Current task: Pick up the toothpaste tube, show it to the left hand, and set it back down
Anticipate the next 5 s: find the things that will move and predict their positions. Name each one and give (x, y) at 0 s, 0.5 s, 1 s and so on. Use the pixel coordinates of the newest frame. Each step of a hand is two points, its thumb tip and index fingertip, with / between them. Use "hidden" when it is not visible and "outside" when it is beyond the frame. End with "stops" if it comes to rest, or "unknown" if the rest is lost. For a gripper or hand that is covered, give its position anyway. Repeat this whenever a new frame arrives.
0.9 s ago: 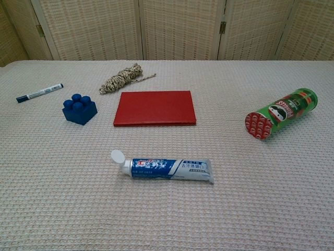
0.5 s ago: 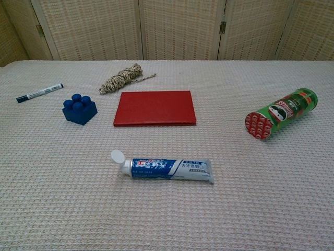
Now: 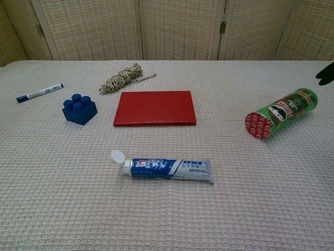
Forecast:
blue and white toothpaste tube: (166, 169) (166, 169) (166, 169) (158, 160) (158, 160) (158, 161) (164, 144) (173, 116) (170, 113) (163, 115) (160, 113)
left robot hand: outside outside outside outside outside outside outside (21, 102)/(57, 81) (51, 109)/(89, 92) (64, 120)/(101, 104) (65, 126)/(100, 109)
right robot hand: (333, 118)/(319, 84) (237, 157)/(207, 113) (180, 179)/(148, 137) (172, 166)/(146, 127) (165, 176)/(145, 153) (162, 170)/(149, 154) (164, 151)/(155, 137) (174, 122)/(162, 109) (170, 120)/(159, 106) (162, 121)/(151, 108) (158, 120)/(148, 107)

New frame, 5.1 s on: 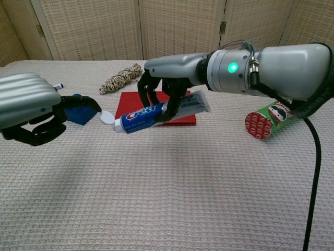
blue and white toothpaste tube: (159, 113) (155, 110) (150, 104) (141, 102) (122, 105) (91, 91) (79, 82) (70, 79) (83, 93) (115, 121) (136, 148)
left robot hand: (65, 127)/(100, 110) (62, 128)/(97, 112) (60, 121)/(94, 103) (32, 82)/(58, 50) (0, 47)/(16, 8) (0, 50)/(47, 12) (0, 53)/(71, 6) (0, 58)/(74, 0) (0, 54)/(61, 4) (0, 46)/(34, 9) (0, 50)/(21, 9)
right robot hand: (157, 119)/(147, 107) (154, 115)/(145, 102) (148, 109)/(141, 94) (142, 106)/(137, 90) (124, 111)/(121, 92) (96, 99)/(97, 79) (85, 90)/(87, 70) (75, 89)/(80, 68) (85, 102)/(89, 81) (118, 125)/(114, 108) (163, 126)/(146, 110)

